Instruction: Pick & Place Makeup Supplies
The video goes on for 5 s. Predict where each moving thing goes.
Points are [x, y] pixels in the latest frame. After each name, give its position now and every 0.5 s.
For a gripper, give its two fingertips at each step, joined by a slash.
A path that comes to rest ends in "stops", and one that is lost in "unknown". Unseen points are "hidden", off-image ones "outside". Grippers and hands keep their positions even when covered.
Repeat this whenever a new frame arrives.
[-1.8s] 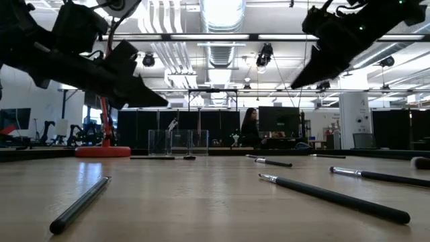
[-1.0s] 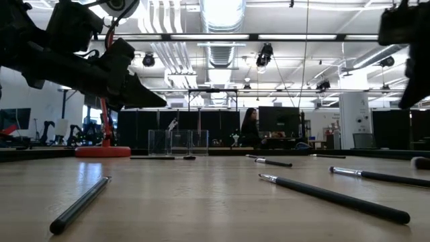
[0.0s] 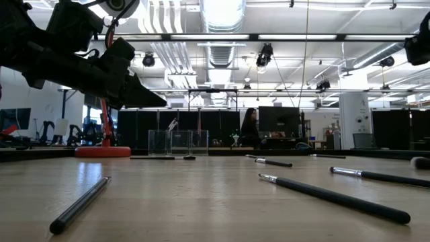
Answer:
black makeup brush with round tip: [383, 177] [383, 177] [383, 177] [383, 177] [383, 177] [383, 177] [383, 177] [377, 173] [363, 162] [348, 150] [317, 120]
robot's left gripper: [164, 104]/[164, 104] [165, 103]/[165, 103] [171, 99]/[171, 99] [172, 103]/[172, 103] [172, 103]/[172, 103] [172, 104]/[172, 104] [171, 104]/[171, 104] [171, 104]/[171, 104] [171, 104]/[171, 104] [172, 89]/[172, 89] [183, 89]/[183, 89]
robot's right gripper: outside outside outside [415, 141]/[426, 144] [384, 133]/[406, 142] [330, 144]/[346, 144] [333, 174]/[345, 174] [327, 175]/[331, 175] [323, 173]/[324, 173] [309, 142]/[309, 142] [270, 90]/[270, 91]

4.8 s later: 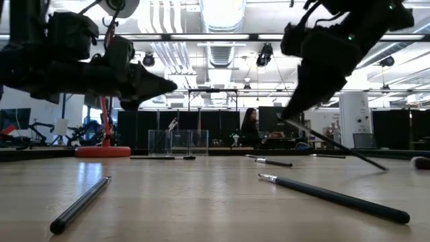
black makeup brush with round tip: [333, 143] [295, 87] [265, 48] [250, 42] [234, 44] [221, 49] [195, 66] [167, 88] [161, 106] [163, 123] [163, 134]
robot's left gripper: [176, 87]/[176, 87] [193, 79]/[193, 79] [221, 55]/[222, 48] [233, 29]/[235, 20] [239, 25]/[241, 17] [238, 30]/[238, 29] [206, 53]/[207, 53] [174, 83]/[174, 83] [170, 92]/[170, 92] [170, 106]/[171, 106] [164, 116]/[167, 117]
robot's right gripper: [282, 116]/[282, 116] [264, 42]/[264, 42] [261, 2]/[260, 2] outside outside [224, 3]/[224, 3] [243, 33]/[244, 36] [247, 54]/[247, 54] stops

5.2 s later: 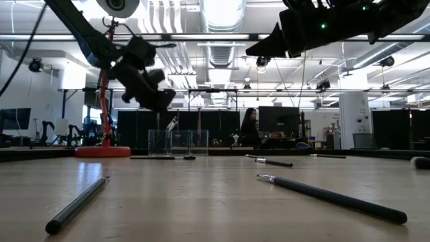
thin black makeup brush: [78, 204] [79, 204] [81, 204] [81, 204] [81, 204] [81, 204] [81, 204] [164, 190] [175, 182] [181, 159] [181, 156]
robot's left gripper: [162, 111]/[165, 112] [145, 86]/[145, 86] [124, 87]/[124, 87] [114, 142]/[113, 142] [111, 153]/[100, 154] [110, 157]/[97, 159] [109, 156]/[97, 158] [107, 182]/[93, 187] [92, 201]/[91, 201] [114, 183]/[114, 183] [118, 176]/[118, 176]
robot's right gripper: [246, 53]/[246, 53] [246, 53]/[246, 53] [247, 56]/[247, 56] [247, 57]/[247, 57] [248, 59]/[248, 59] [248, 59]/[248, 59] [248, 59]/[248, 59] [248, 59]/[248, 59] [247, 58]/[247, 58] [246, 62]/[246, 62] [231, 102]/[229, 106]

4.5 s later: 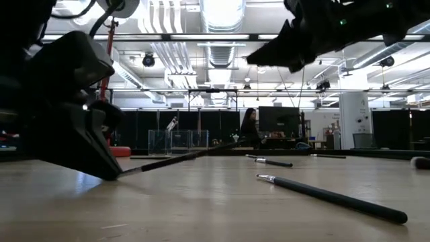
thin black makeup brush: [181, 159] [181, 156] [182, 154] [183, 152] [183, 152] [183, 153] [183, 153] [183, 153] [178, 146] [180, 140] [199, 111]
robot's left gripper: [114, 183]/[114, 183] [118, 176]/[118, 176] [119, 175]/[119, 175] [118, 175]/[118, 175] [118, 175]/[118, 175] [118, 175]/[118, 175] [118, 175]/[118, 175] [118, 174]/[118, 174] [118, 175]/[118, 175] [117, 174]/[116, 175] [128, 85]/[122, 82]
robot's right gripper: [246, 62]/[246, 62] [231, 102]/[229, 106] [222, 126]/[221, 128] [227, 133]/[226, 134] [230, 137]/[229, 138] [229, 135]/[229, 137] [225, 131]/[225, 137] [215, 161]/[216, 164] [195, 146]/[195, 147] [203, 149]/[203, 149] [217, 122]/[217, 122]

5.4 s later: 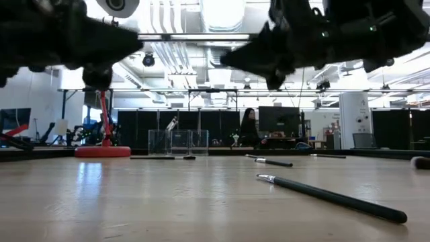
thin black makeup brush: [236, 54] hidden hidden hidden hidden hidden [187, 42] [183, 89] [181, 114] [180, 124] [179, 134]
robot's left gripper: [143, 44]/[139, 36] outside outside outside outside outside [190, 32]/[191, 32] [188, 82]/[189, 82] [182, 105]/[182, 105] [178, 115]/[178, 115] [178, 118]/[179, 118]
robot's right gripper: [220, 60]/[220, 60] [208, 4]/[208, 4] outside outside outside [203, 6]/[205, 10] [215, 68]/[217, 70] [232, 97]/[232, 97] [231, 93]/[231, 93] stops

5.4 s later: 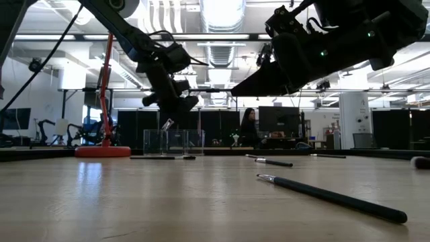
robot's left gripper: [177, 122]/[179, 123] [175, 113]/[179, 114] [189, 116]/[189, 116] [181, 127]/[181, 127] [184, 130]/[184, 130] [169, 121]/[169, 121] [157, 125]/[157, 125] [174, 113]/[174, 113] [173, 129]/[173, 129] [172, 132]/[172, 132] [172, 132]/[172, 132]
robot's right gripper: [231, 93]/[231, 93] [231, 93]/[231, 93] [231, 93]/[231, 93] [231, 94]/[231, 94] [231, 94]/[231, 94] [233, 96]/[233, 96] [235, 104]/[235, 104] [258, 124]/[258, 124] [257, 151]/[264, 151] [250, 166]/[256, 165] [249, 159]/[250, 159]

